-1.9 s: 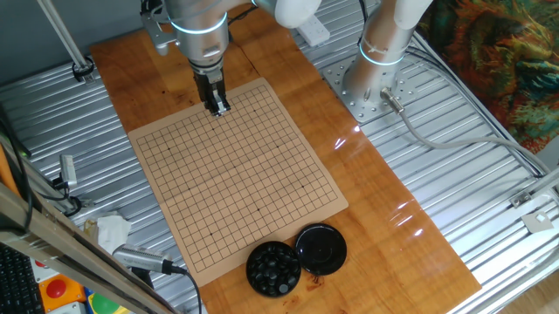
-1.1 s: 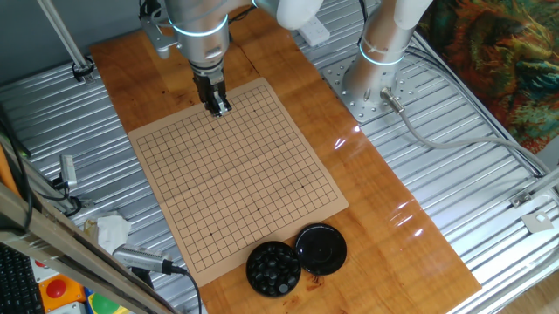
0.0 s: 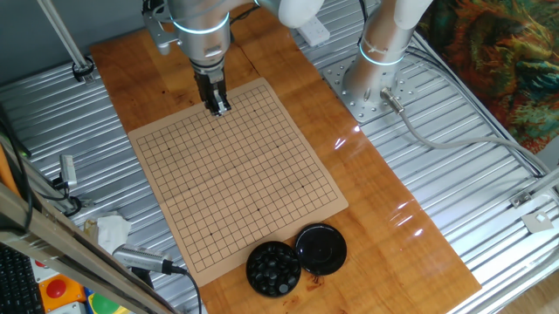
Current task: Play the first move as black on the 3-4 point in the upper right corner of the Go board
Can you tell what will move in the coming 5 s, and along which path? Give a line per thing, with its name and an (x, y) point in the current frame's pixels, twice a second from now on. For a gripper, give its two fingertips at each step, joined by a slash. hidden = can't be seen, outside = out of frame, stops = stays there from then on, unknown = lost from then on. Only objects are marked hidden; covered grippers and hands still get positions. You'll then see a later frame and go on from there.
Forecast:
gripper: (215, 114)/(215, 114) (215, 115)/(215, 115) (215, 122)/(215, 122) (228, 153)/(228, 153) (244, 190)/(244, 190) (263, 230)/(263, 230) (271, 252)/(271, 252) stops

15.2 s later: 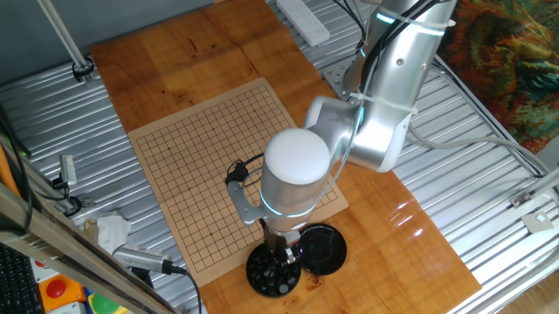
gripper: (277, 258)/(272, 247) (276, 257)/(272, 250) (276, 257)/(272, 250) (273, 260)/(269, 253) (268, 269)/(265, 261) (265, 273)/(261, 265) stops

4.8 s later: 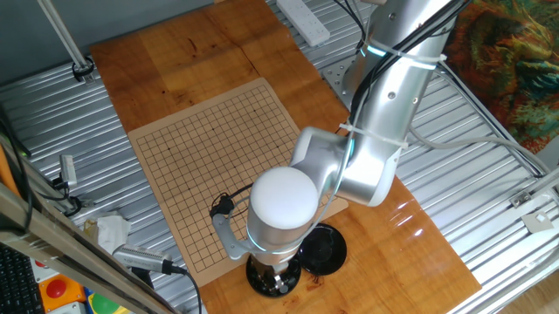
gripper: (264, 276)/(260, 269) (265, 274)/(261, 267) (263, 271)/(263, 270) (264, 270)/(264, 270) (265, 271)/(263, 269) (274, 278)/(266, 265) stops

